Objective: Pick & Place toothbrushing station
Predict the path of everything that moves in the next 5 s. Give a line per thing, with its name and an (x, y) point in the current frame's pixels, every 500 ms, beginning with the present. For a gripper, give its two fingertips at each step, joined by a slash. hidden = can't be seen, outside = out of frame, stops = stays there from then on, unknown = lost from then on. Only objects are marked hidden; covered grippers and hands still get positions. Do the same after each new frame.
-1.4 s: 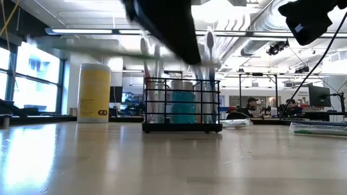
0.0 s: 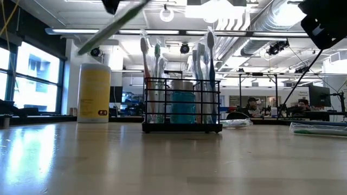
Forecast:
wrapped green and white toothbrush: (118, 23) (140, 30) (162, 38) (169, 45) (162, 48) (160, 51) (166, 48) (173, 45) (173, 49) (176, 54) (177, 55)
robot's left gripper: outside outside outside (189, 13)/(189, 13) (175, 16)/(175, 16) (175, 24)/(175, 23) (182, 6)/(182, 5) (191, 13)/(191, 12) (191, 23)/(191, 22) (198, 21)/(198, 18) (201, 24)/(204, 18)
robot's right gripper: outside/(305, 8) outside/(327, 23) outside outside outside outside outside outside outside outside outside

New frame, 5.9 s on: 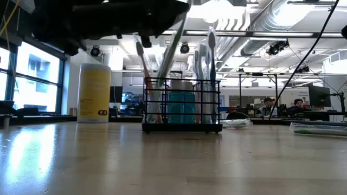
wrapped green and white toothbrush: (173, 47) (167, 51) (166, 56) (167, 62) (167, 66) stops
robot's left gripper: (187, 12)/(189, 5) (174, 19)/(175, 13) (176, 28)/(177, 21) (177, 27)/(177, 21) (180, 27)/(182, 18) (185, 2)/outside outside outside outside outside outside
robot's right gripper: outside outside outside outside outside outside outside outside/(258, 13) outside/(207, 10) (174, 48)/(183, 47) (171, 49)/(183, 50)

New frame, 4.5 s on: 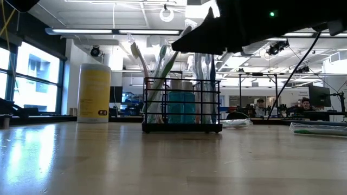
robot's left gripper: outside outside (52, 3)/outside (52, 6)/outside outside outside stops
robot's right gripper: (174, 48)/(183, 47) (171, 49)/(183, 50) (168, 53)/(180, 54) (170, 58)/(176, 59) (168, 67)/(177, 69) (161, 64)/(171, 70) (161, 61)/(172, 67) (164, 62)/(167, 64) (162, 62)/(163, 62) (163, 69)/(164, 70) (162, 69)/(167, 72)

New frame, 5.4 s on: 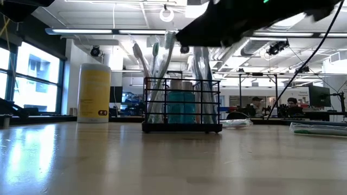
wrapped green and white toothbrush: (325, 131) (325, 131) (325, 131) (325, 131) (323, 131) (320, 131) (301, 117) (317, 39) hidden hidden hidden
robot's left gripper: outside outside outside (85, 15)/outside (86, 18)/outside (106, 9)/outside (129, 26)/(107, 10) outside outside outside outside
robot's right gripper: (175, 40)/(179, 44) (302, 28)/(286, 43) outside outside outside (340, 143)/(341, 142) (307, 121)/(307, 122) outside outside outside outside

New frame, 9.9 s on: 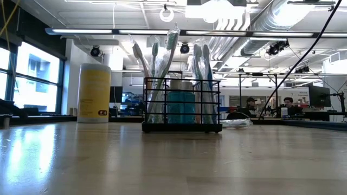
wrapped green and white toothbrush: hidden (248, 3) (235, 22) (227, 25) (214, 34) (208, 51) (208, 68) (208, 76) stops
robot's right gripper: outside outside outside (223, 18)/(224, 18) outside (203, 26)/(203, 26) (204, 55)/(205, 55) (202, 67)/(204, 68) (206, 31)/(209, 40) (250, 54)/(254, 57) (225, 86)/(229, 88)

